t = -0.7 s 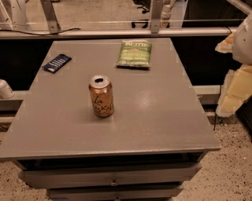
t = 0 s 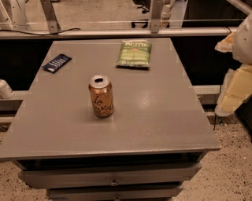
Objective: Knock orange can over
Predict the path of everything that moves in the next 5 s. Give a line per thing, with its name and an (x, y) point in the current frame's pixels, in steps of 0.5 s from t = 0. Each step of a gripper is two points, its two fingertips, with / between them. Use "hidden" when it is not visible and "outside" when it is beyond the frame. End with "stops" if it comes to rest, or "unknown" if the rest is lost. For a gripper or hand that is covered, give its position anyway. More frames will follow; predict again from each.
orange soda can: (101, 96) (101, 96) (101, 96) (101, 96) (101, 96) (100, 97) (101, 93) (104, 86) (108, 74) (114, 67) (122, 75)
robot gripper: (219, 113)/(216, 48) (180, 114)/(186, 54) (144, 115)/(158, 61) (110, 116)/(132, 69) (84, 119)/(111, 76) (77, 114)/(104, 79) (79, 105)/(102, 77) (86, 93)/(102, 72) (92, 80)/(105, 61) (100, 76)/(110, 55) (112, 87)/(116, 64)

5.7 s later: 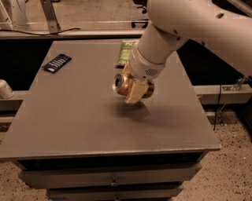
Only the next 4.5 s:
orange soda can: (133, 86) (135, 93) (136, 97) (134, 97) (130, 95) (127, 93) stops
robot gripper: (128, 102)/(124, 77) (132, 110)/(126, 85) (133, 114)/(127, 89) (135, 118)/(125, 89) (139, 122)/(122, 85) (143, 126)/(120, 80) (145, 126)/(119, 78) (145, 121)/(122, 73) (155, 107)/(140, 60) (171, 92)/(164, 45)

